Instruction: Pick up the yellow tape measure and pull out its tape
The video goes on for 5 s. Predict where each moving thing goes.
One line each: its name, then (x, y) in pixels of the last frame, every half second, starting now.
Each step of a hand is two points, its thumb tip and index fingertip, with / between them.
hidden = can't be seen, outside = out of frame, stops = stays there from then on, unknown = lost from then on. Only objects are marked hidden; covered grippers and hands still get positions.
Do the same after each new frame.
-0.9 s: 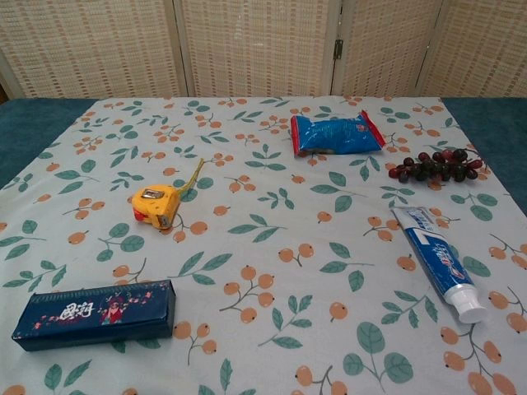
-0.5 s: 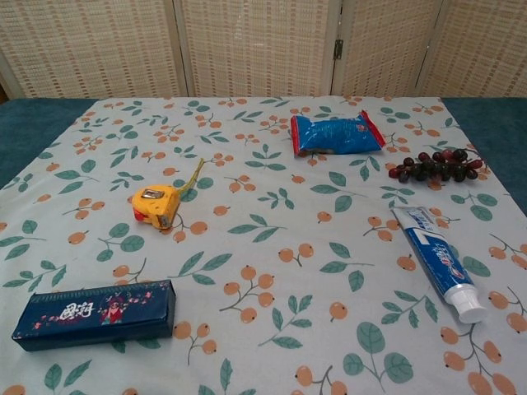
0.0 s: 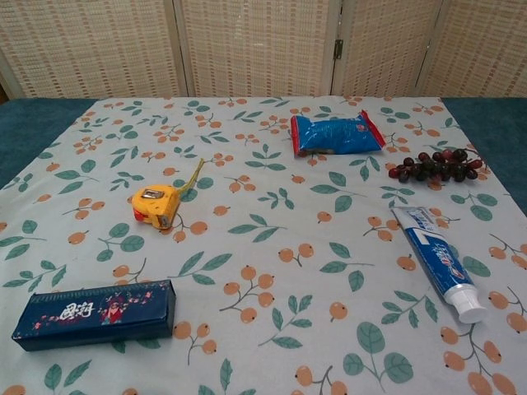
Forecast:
yellow tape measure: (156, 206) (156, 206) (156, 206) (156, 206) (140, 215) (130, 222) (129, 222) (129, 222) (130, 222) (131, 217) (140, 196)
left robot hand: outside (31, 154)/(75, 94) (124, 140)/(175, 140) (159, 174)/(195, 187) (126, 176)/(156, 195) (105, 189)/(137, 186) (101, 224)/(148, 178) (103, 247)/(148, 197) (109, 240)/(143, 199) (113, 236)/(140, 198) (124, 216)/(147, 175)

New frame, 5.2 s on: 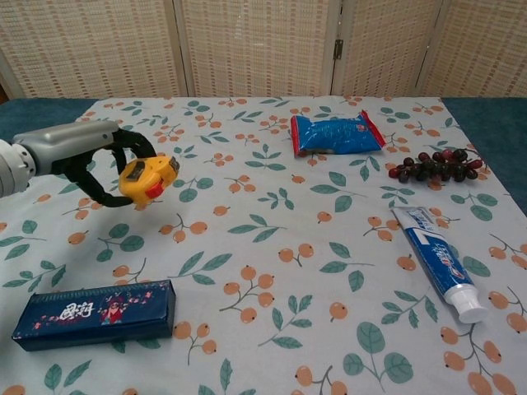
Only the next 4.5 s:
yellow tape measure: (147, 180) (197, 130) (231, 114) (251, 110) (259, 111) (259, 113) (257, 118) (245, 120) (213, 135) (185, 154)
left robot hand: (132, 201)/(154, 159) (182, 156)/(202, 107) (215, 142)/(236, 89) (235, 139)/(256, 83) (242, 140)/(264, 83) (242, 142)/(264, 86) (241, 146)/(263, 91) (230, 148)/(250, 93) (198, 162)/(218, 111) (169, 179)/(191, 131)
right robot hand: outside (459, 86)/(419, 40) (342, 92)/(316, 64) (310, 101)/(292, 77) (304, 104)/(290, 81) (305, 107)/(298, 87) (307, 105)/(310, 89) (309, 95)/(315, 84) (355, 75)/(361, 64) (448, 31)/(452, 21)

